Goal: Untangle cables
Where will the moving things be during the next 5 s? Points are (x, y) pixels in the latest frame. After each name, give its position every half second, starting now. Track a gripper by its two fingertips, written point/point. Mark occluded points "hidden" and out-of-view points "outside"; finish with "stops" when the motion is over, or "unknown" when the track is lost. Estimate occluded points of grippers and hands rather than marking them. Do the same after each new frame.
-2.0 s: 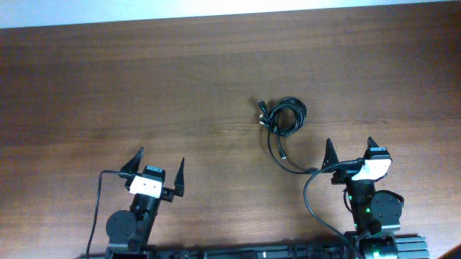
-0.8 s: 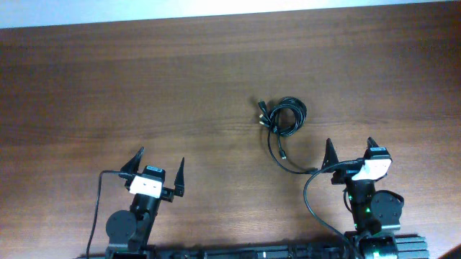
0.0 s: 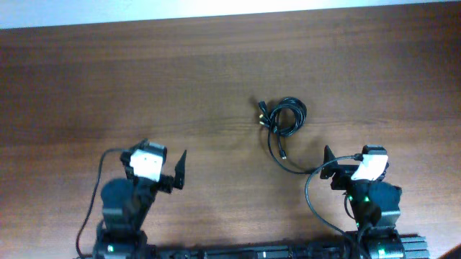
long black cable: (285, 121) (285, 121) (285, 121) (285, 122) (279, 127) (279, 127) (281, 129) (281, 128) (271, 129) (253, 132) (256, 114)
long black cable: (287, 131) (287, 131) (287, 131) (288, 133) (274, 144) (274, 144) (275, 145) (210, 103) (238, 132) (225, 135) (220, 133)
short black cable: (283, 117) (283, 117) (283, 117) (284, 120) (278, 127) (278, 127) (279, 129) (279, 128) (269, 130) (251, 133) (254, 110)
robot's left gripper: (147, 141)/(184, 152) (160, 106)/(194, 114) (235, 113)/(263, 119) (280, 142)/(283, 144) (262, 149)/(262, 149) (262, 150)/(262, 150) (263, 150)/(263, 150) (153, 91)/(153, 91) (243, 125)/(257, 129) (243, 134)/(244, 134) (246, 94)/(246, 94)
robot's right gripper: (327, 147)/(362, 148) (324, 131)/(361, 134) (328, 132)/(366, 136) (353, 130)/(390, 145) (292, 122)/(315, 127) (284, 123)/(300, 128) (289, 132)/(298, 137) (295, 138)/(295, 138) (288, 138)/(288, 138) (269, 139)/(281, 143) (271, 119)/(279, 121)

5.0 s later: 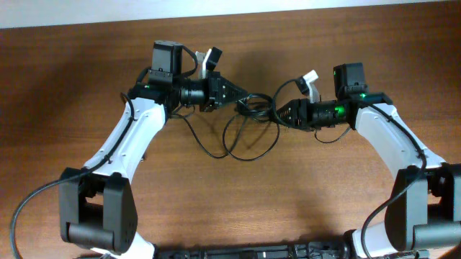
long black cable: (256, 114) (255, 118) (251, 132) (264, 141) (272, 145) (274, 146) (274, 147) (276, 114) (291, 115) (307, 134) (296, 132)
long black cable: (220, 133) (223, 137) (227, 152) (233, 147) (229, 149) (229, 149) (239, 154) (238, 130) (246, 127) (241, 119) (230, 119)
short black cable: (254, 110) (254, 114) (248, 129) (262, 141) (269, 147) (272, 148) (271, 149) (273, 116) (284, 115) (298, 138) (278, 146)
robot's left gripper: (246, 94)/(246, 94) (246, 102)/(246, 102) (262, 107)/(262, 107) (254, 103)/(255, 102) (246, 117)/(266, 127) (265, 129)/(278, 137) (266, 138)/(269, 140) (265, 101)/(265, 101) (270, 98)/(270, 98) (240, 110)/(240, 110) (148, 75)/(149, 74)
robot's right gripper: (271, 119)/(279, 121) (270, 114)/(275, 116) (260, 115)/(264, 117) (261, 125)/(267, 129) (318, 133)/(333, 141) (318, 134)/(333, 141) (318, 134)/(333, 141) (300, 127)/(312, 132) (288, 105)/(288, 105) (353, 138)/(353, 138) (338, 134)/(338, 134)

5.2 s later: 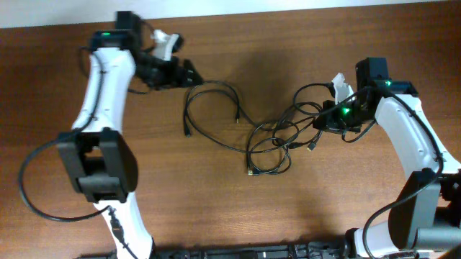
long black cable: (292, 132) (292, 132) (300, 126) (304, 125) (300, 129) (298, 122) (294, 104) (306, 83) (377, 69) (400, 107) (386, 115)
long black cable: (225, 119) (225, 119) (219, 108) (217, 104) (221, 109) (222, 109) (223, 107) (227, 105) (240, 102) stops
short black cable: (269, 150) (269, 150) (237, 121) (225, 113) (243, 135) (244, 132) (244, 124) (248, 114) (261, 97) stops
robot's left gripper: (178, 83)/(196, 79) (261, 137)/(275, 148) (178, 61)/(178, 61) (166, 58)/(184, 61) (148, 111)/(173, 114) (217, 114)/(240, 121) (218, 113)/(240, 120) (218, 112)/(240, 120) (216, 121)/(238, 128) (216, 122)/(238, 129) (168, 119)/(201, 117)
robot's right gripper: (315, 126)/(316, 126) (314, 126)/(314, 126) (344, 137)/(344, 137) (344, 137)/(345, 137) (341, 120)/(365, 124) (310, 109)/(335, 110) (310, 116)/(310, 116) (315, 51)/(315, 51) outside (440, 92)/outside (335, 75)/(369, 84)

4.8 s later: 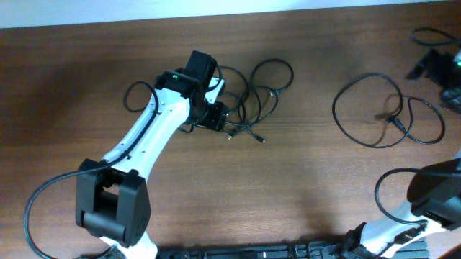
long black cable: (240, 102) (233, 101) (240, 93) (278, 64) (357, 76) (402, 100) (385, 114) (376, 110) (372, 108) stops
short black cable: (261, 97) (255, 101) (253, 101) (258, 101) (259, 100) (259, 100) (257, 102) (253, 107) (275, 86) (368, 87) (417, 101)
robot's left gripper: (203, 120)/(225, 125) (158, 121)/(192, 117) (158, 122)/(192, 117) (172, 119)/(204, 116) (216, 107)/(244, 117) (214, 111)/(242, 120) (214, 111)/(242, 120) (190, 113)/(222, 116) (156, 116)/(190, 112) stops
robot's right gripper: (407, 78)/(439, 103) (273, 99)/(299, 99) (275, 120)/(276, 120) (313, 14)/(313, 14) outside (451, 51)/(451, 52) (407, 78)/(428, 98) (286, 103)/(309, 105) (273, 113)/(273, 113) (440, 48)/(440, 48) (450, 71)/outside

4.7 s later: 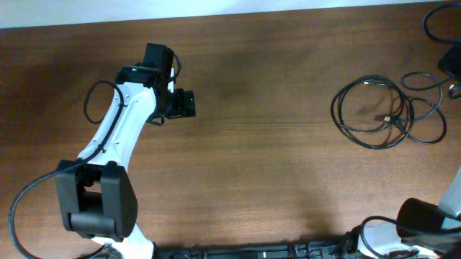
short black cable: (420, 99) (415, 102) (409, 106) stops
robot's left gripper: (156, 117)/(190, 112) (158, 117)/(192, 112) (141, 123)/(176, 116) (133, 157)/(171, 151) (117, 167)/(159, 163) (118, 167)/(159, 163) (118, 167)/(160, 163) (118, 167)/(160, 163) (118, 168)/(160, 163) (119, 152)/(158, 148) (130, 152)/(169, 154)
robot's right gripper: (460, 70)/outside (443, 68)/outside (322, 89)/(349, 91) (325, 144)/(351, 144) (352, 159)/(398, 155) (346, 169)/(390, 165) (330, 140)/(372, 131) (322, 143)/(360, 136) stops

